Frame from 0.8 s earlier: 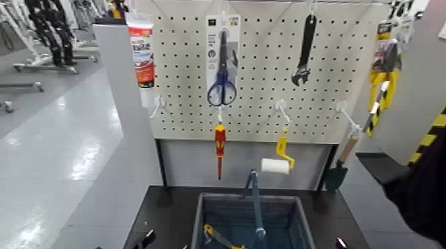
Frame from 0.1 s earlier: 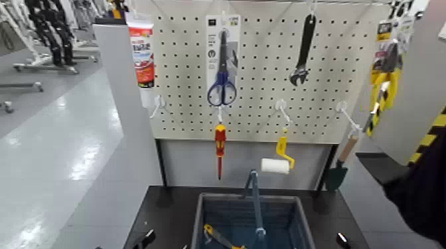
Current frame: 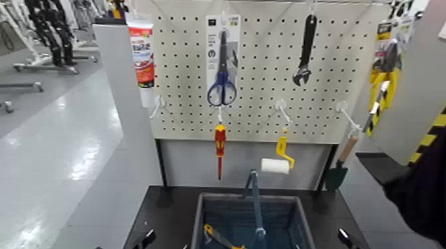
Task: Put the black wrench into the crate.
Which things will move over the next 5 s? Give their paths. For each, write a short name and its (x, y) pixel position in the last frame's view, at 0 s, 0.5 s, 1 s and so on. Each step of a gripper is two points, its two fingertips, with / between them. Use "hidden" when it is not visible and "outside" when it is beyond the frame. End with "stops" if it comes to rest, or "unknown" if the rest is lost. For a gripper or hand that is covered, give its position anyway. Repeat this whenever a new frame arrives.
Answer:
black adjustable wrench: (306, 52) (305, 52) (302, 52) (302, 52) (304, 52) (302, 52) (302, 51) (304, 51) (305, 50) (306, 47) (311, 37)
robot's left gripper: (155, 235)/outside (155, 235)/outside (156, 234)/outside (158, 233)/(190, 248) (160, 232)/(192, 248) (162, 231)/(194, 247) stops
robot's right gripper: outside/(341, 235) (301, 233)/(342, 216) (304, 202)/(347, 186) (306, 162)/(347, 146) (308, 122)/(348, 104) (304, 93)/(340, 73) (295, 79)/(325, 59) (283, 70)/(299, 56) (289, 58)/(291, 57) (291, 56)/(292, 55) (303, 29)/(304, 28)

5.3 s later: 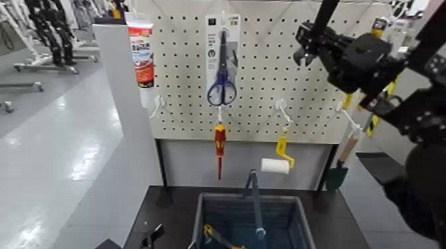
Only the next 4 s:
black adjustable wrench: (316, 27) (307, 108) (296, 171) (291, 204) hidden hidden hidden hidden hidden
robot's right gripper: (302, 35)/(303, 34) (294, 111)/(295, 110) (288, 176)/(288, 175) (283, 207)/(283, 207) (278, 220)/(290, 214) (275, 226)/(302, 210) (278, 223)/(307, 205) (303, 226)/(345, 215) outside

